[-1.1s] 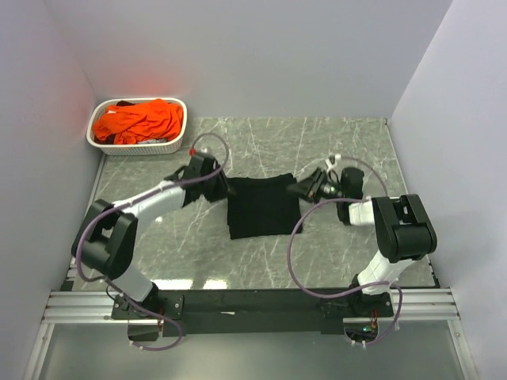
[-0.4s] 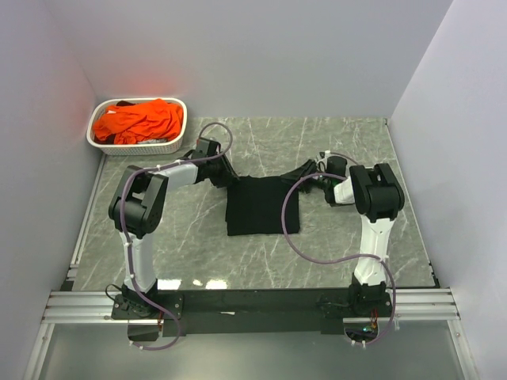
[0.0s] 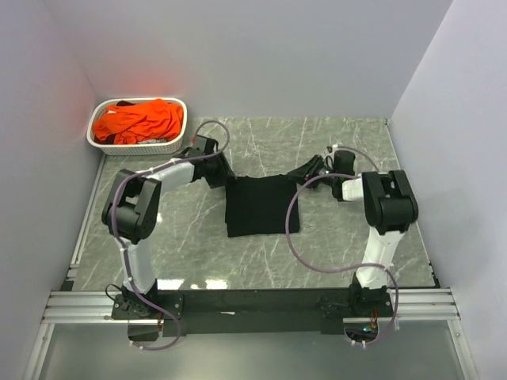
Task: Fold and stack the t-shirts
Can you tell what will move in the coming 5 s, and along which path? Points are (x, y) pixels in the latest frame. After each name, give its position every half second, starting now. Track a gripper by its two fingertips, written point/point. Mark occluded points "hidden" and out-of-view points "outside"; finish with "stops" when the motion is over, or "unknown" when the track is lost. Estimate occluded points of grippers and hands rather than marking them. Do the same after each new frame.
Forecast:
black t-shirt: (262, 206) (262, 206) (262, 206) (286, 192) (311, 179) (330, 169) (337, 168) (337, 168) (338, 166) (347, 144) (353, 135)
robot's left gripper: (226, 183)/(236, 178) (205, 193)/(226, 184) (198, 221)/(219, 214) (177, 193)/(199, 184) (168, 196)/(188, 188) stops
robot's right gripper: (288, 174)/(290, 176) (302, 185)/(311, 190) (295, 215)/(305, 219) (285, 212)/(289, 214) (317, 192)/(317, 192) (364, 175)/(369, 179) (350, 164)/(357, 177) (338, 182)/(340, 196) (335, 185)/(335, 188) (344, 162)/(344, 162) (354, 151)/(354, 152)

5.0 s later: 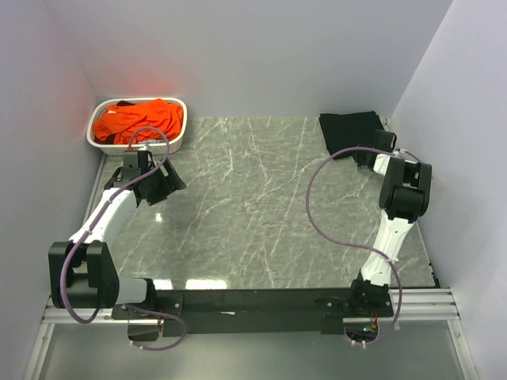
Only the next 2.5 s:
robot's left gripper: (167, 196)/(185, 185) (167, 196)/(185, 185) (167, 198)/(185, 187) (149, 184)/(170, 171) (86, 193)/(115, 172) (101, 208)/(129, 188)
robot's right gripper: (354, 151)/(354, 152) (349, 141)/(349, 147) (349, 148)/(350, 160) (375, 136)/(386, 153) (383, 182)/(404, 195) (372, 198)/(395, 210)

